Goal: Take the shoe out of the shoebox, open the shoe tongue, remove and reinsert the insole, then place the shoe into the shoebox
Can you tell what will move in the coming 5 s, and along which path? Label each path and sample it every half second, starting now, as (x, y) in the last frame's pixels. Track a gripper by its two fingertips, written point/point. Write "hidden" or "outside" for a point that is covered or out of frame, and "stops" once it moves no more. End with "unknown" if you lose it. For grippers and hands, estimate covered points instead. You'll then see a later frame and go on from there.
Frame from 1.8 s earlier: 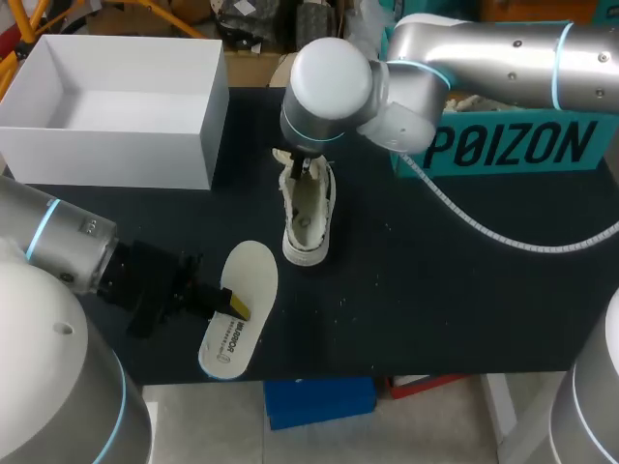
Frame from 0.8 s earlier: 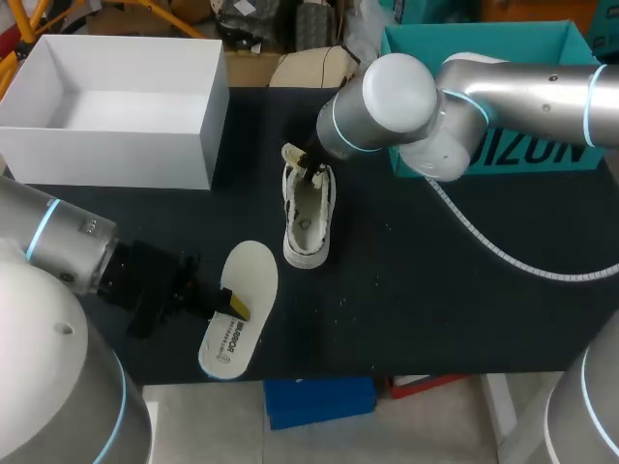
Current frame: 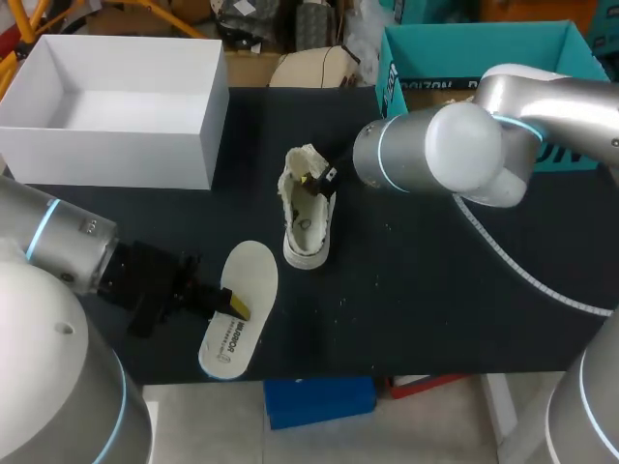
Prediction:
white insole with blue edge: (239, 309) (239, 309) (239, 309) (239, 309) (241, 295) (250, 270) (263, 253) (276, 249) (285, 241) (293, 232) (301, 222)
robot's left gripper: (248, 316)/(246, 318) (248, 316)/(246, 318) (248, 316)/(246, 318) (248, 316)/(246, 318) (249, 302)/(248, 304) (258, 276)/(257, 278) (270, 261)/(268, 264) (282, 259)/(280, 261) (291, 249)/(289, 251) (302, 237)/(300, 239) (308, 231)/(306, 233)
robot's right gripper: (306, 179)/(335, 144) (316, 199)/(346, 164) (344, 218)/(378, 181) (361, 228)/(394, 190) (367, 227)/(399, 188) stops

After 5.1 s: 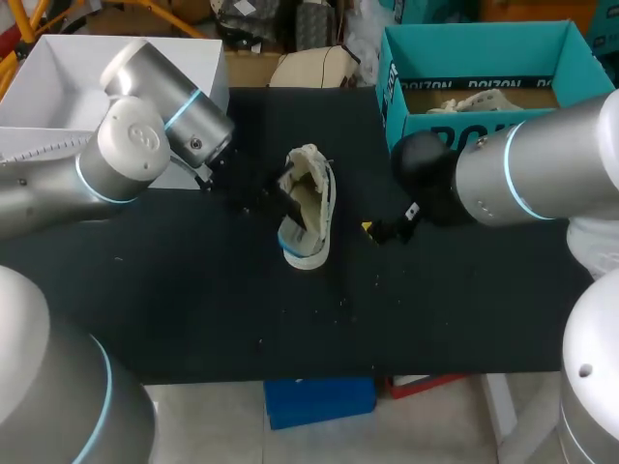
white insole with blue edge: (303, 220) (304, 225) (304, 225) (305, 217) (306, 211) stops
robot's left gripper: (307, 230)/(305, 231) (318, 224)/(303, 237) (301, 239)/(285, 251) (291, 247)/(290, 248) (294, 230)/(293, 231) (297, 221)/(296, 222) (304, 226)/(302, 227) (314, 235)/(304, 241) (306, 213)/(280, 223) (309, 216)/(309, 216) (279, 163)/(279, 163)

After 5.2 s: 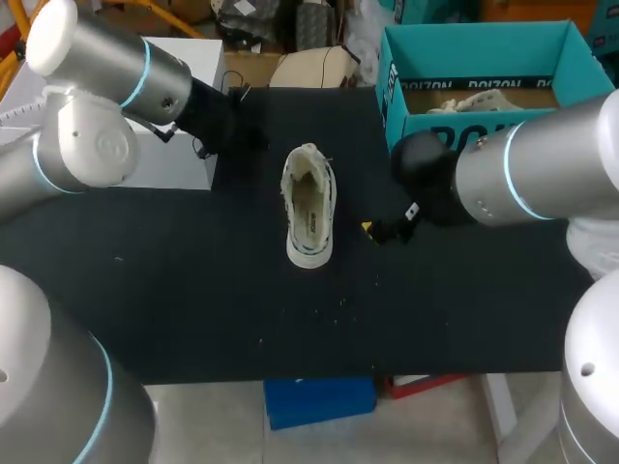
robot's left gripper: (270, 143)/(270, 143) (296, 148)/(296, 148) (305, 185)/(305, 185) (294, 171)/(294, 171) (298, 180)/(298, 180) (300, 200)/(300, 200) (293, 186)/(293, 186) (257, 177)/(241, 191) (265, 169)/(228, 205) (265, 169)/(228, 205) (261, 165)/(226, 202)

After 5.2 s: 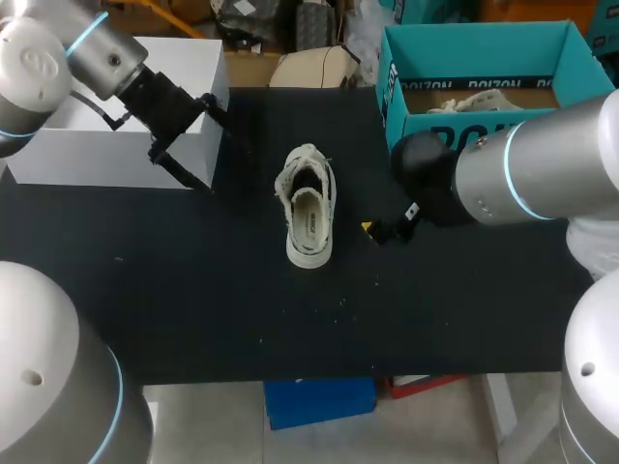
black and white canvas shoe: (309, 206) (309, 206) (309, 206) (309, 206) (309, 206) (309, 206) (309, 206) (309, 206) (309, 206) (314, 198) (320, 188)
white insole with blue edge: (309, 209) (309, 209) (309, 209) (309, 209) (309, 209) (309, 209) (309, 209) (309, 209) (309, 209) (314, 202) (320, 194)
robot's left gripper: (245, 150)/(214, 188) (211, 137)/(191, 173) (205, 140)/(195, 178) stops
robot's right gripper: (367, 227)/(399, 188) (367, 227)/(399, 188) (367, 227)/(399, 188) (364, 216)/(401, 187) (338, 198)/(380, 180) (328, 188)/(374, 186) (315, 180)/(343, 179) (314, 185)/(334, 185) (323, 196)/(340, 195) (322, 207)/(336, 206) (323, 204)/(324, 204)

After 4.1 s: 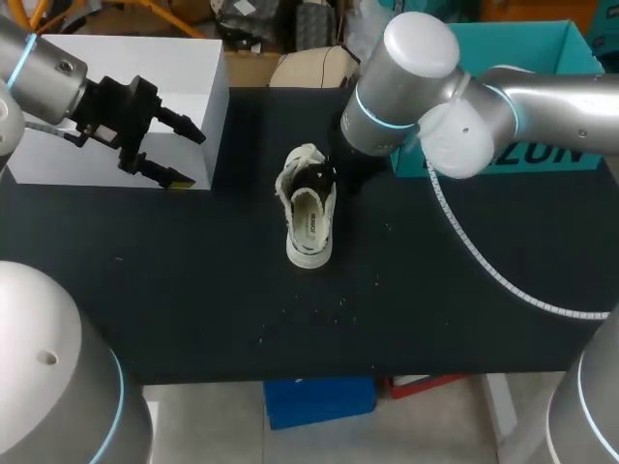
black and white canvas shoe: (309, 206) (315, 196) (321, 187) (333, 172) (365, 136) (391, 106) (423, 74) (471, 38) (504, 27) (498, 35) (493, 44)
white insole with blue edge: (309, 209) (315, 201) (322, 192) (327, 186) hidden hidden hidden hidden hidden hidden hidden
robot's right gripper: (322, 198)/(338, 198) (322, 207)/(336, 206) (323, 200)/(325, 200) (352, 159)/(353, 158) (386, 110)/(387, 109) (388, 98)/(388, 97) (418, 57)/(418, 56) (476, 14)/(476, 13) (501, 14)/(501, 13) (494, 22)/(494, 21) (493, 25)/(493, 24)

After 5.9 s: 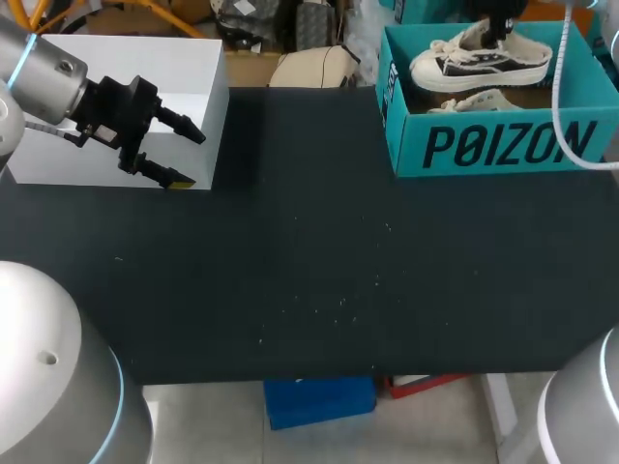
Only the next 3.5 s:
black and white canvas shoe: (482, 62) (478, 75) (475, 84) (474, 88) stops
robot's right gripper: (480, 50)/(480, 49) (476, 61)/(476, 61) (472, 73)/(472, 72) (478, 67)/(478, 61) (486, 49)/(486, 43) (477, 45)/(478, 37) (452, 67)/(453, 56) (434, 138)/(436, 106)

